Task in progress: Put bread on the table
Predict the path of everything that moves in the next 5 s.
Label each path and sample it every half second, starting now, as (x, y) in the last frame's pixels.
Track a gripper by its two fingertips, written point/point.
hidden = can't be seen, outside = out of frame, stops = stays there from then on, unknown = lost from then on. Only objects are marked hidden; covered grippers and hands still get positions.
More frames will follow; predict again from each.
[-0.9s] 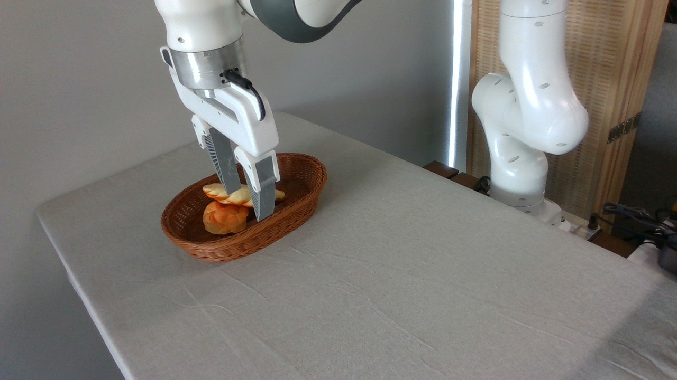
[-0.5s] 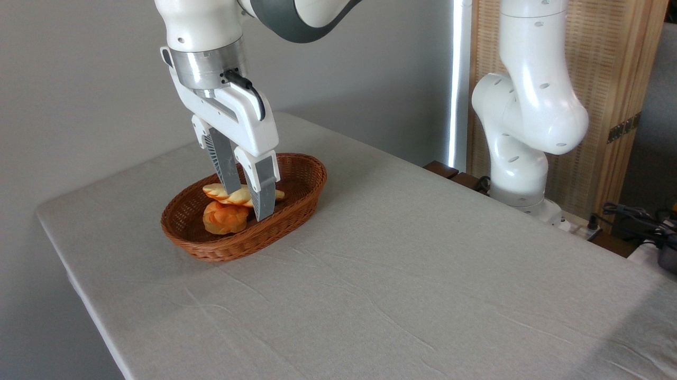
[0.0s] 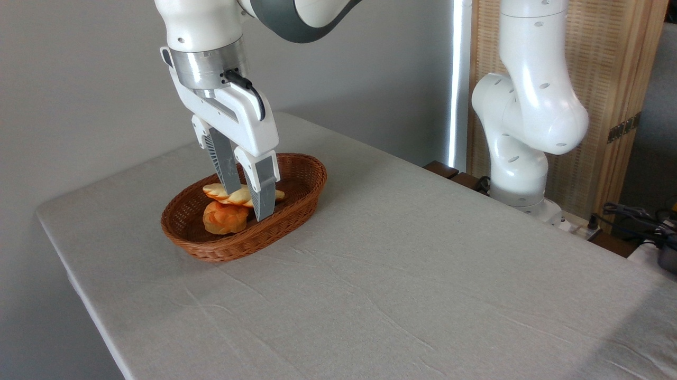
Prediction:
white gripper with grey fingers: (263, 217)/(233, 191) (263, 217)/(233, 191) (268, 217)/(236, 191) (271, 217)/(239, 190) (275, 215)/(246, 188) (274, 201)/(248, 176) (262, 188)/(238, 166) (259, 198)/(234, 176) (256, 209)/(230, 185) (255, 211)/(230, 188) (258, 201)/(237, 180)

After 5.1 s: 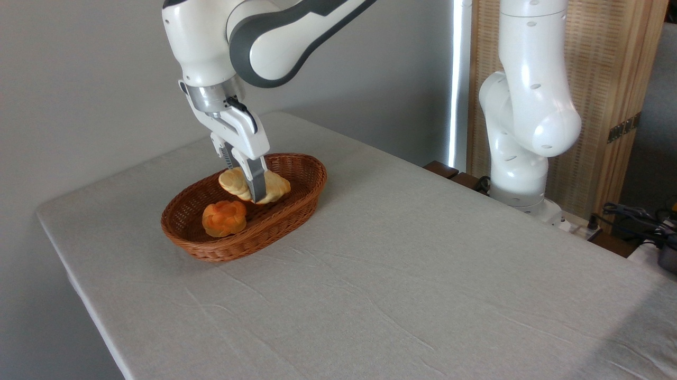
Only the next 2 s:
long pale twisted bread: (254, 185) (253, 163) (285, 196) (314, 235) (312, 263)
white gripper with grey fingers: (259, 199)/(238, 178) (259, 176)/(237, 155) (290, 212)/(264, 188) (322, 247)/(296, 225) (329, 255)/(299, 234)

